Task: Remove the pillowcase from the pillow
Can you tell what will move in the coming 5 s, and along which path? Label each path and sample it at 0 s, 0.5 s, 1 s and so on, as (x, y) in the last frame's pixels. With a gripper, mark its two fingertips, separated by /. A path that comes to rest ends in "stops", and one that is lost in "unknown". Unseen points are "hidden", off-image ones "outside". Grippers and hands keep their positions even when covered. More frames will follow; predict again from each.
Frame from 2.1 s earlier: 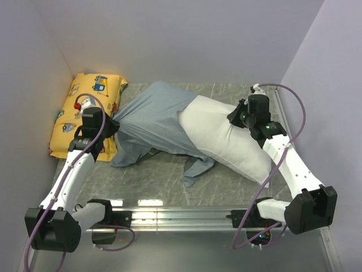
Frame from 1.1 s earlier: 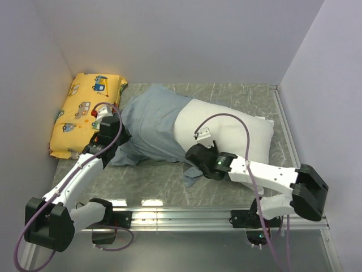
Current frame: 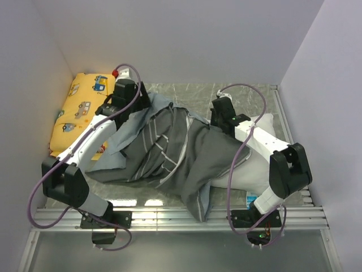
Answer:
white pillow: (223, 151) (223, 151) (221, 150) (218, 147) (218, 146) (216, 145) (214, 145) (211, 143) (214, 141) (224, 142) (223, 141)
blue-grey pillowcase: (169, 152) (170, 152) (164, 151) (154, 148) (156, 147) (154, 148) (147, 149) (144, 151) (145, 150) (150, 157) (149, 153)
robot's left gripper: (135, 105)/(150, 100) (156, 118)/(173, 118) (156, 123)/(156, 123) (111, 116)/(111, 116) (135, 115)/(150, 110) (177, 132)/(189, 134) (137, 124)/(137, 124) (139, 127)/(139, 127) (141, 124)/(141, 124) (144, 125)/(144, 125) (141, 121)/(141, 121)
robot's right gripper: (213, 126)/(213, 126) (213, 125)/(213, 125) (217, 123)/(217, 123) (225, 119)/(225, 119) (220, 116)/(228, 117) (213, 117)/(223, 117) (208, 119)/(219, 119) (170, 137)/(184, 130) (189, 126)/(189, 126) (210, 127)/(210, 127) (212, 120)/(212, 120)

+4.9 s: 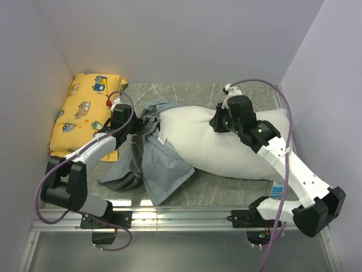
white pillow: (224, 142) (222, 136) (222, 135) (227, 136) (235, 141) (235, 141) (229, 136) (218, 128) (215, 127) (200, 131) (192, 136)
blue-grey pillowcase: (148, 154) (149, 149) (149, 145) (159, 139) (166, 124) (167, 117) (161, 114) (149, 112) (147, 108) (135, 108) (125, 110)
robot's left gripper: (142, 123)/(142, 123) (135, 117)/(135, 117) (131, 114)/(131, 114) (135, 111)/(149, 105) (145, 128)/(163, 125) (163, 130)/(173, 128) (135, 129)/(135, 129) (117, 127)/(117, 127) (122, 127)/(122, 127) (127, 115)/(127, 115) (124, 106)/(130, 100)
robot's right gripper: (212, 122)/(212, 122) (216, 113)/(216, 113) (219, 112)/(219, 112) (230, 107)/(230, 107) (227, 110)/(227, 110) (223, 110)/(223, 110) (225, 109)/(225, 109) (232, 100)/(232, 100) (228, 96)/(228, 96) (208, 101)/(208, 101) (203, 106)/(203, 106)

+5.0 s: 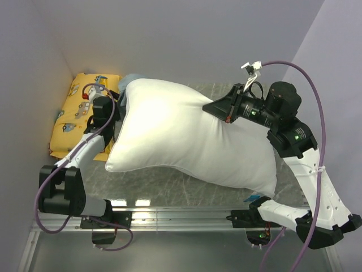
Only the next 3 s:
white pillow: (191, 136) (187, 144) (191, 149) (188, 143) (202, 124) (232, 127) (239, 139)
blue-grey pillowcase: (124, 110) (120, 121) (121, 127) (122, 126) (136, 136) (148, 139) (145, 139)
robot's left gripper: (123, 107)/(130, 99) (95, 97)/(105, 85) (113, 107)/(120, 101) (114, 98)/(114, 98) (127, 107)/(127, 107) (139, 135)/(144, 131) (126, 114)/(141, 106)
robot's right gripper: (203, 106)/(203, 106) (202, 117)/(202, 117) (202, 118)/(202, 118) (207, 119)/(207, 119) (220, 93)/(220, 93) (229, 99)/(229, 99) (220, 97)/(236, 103)

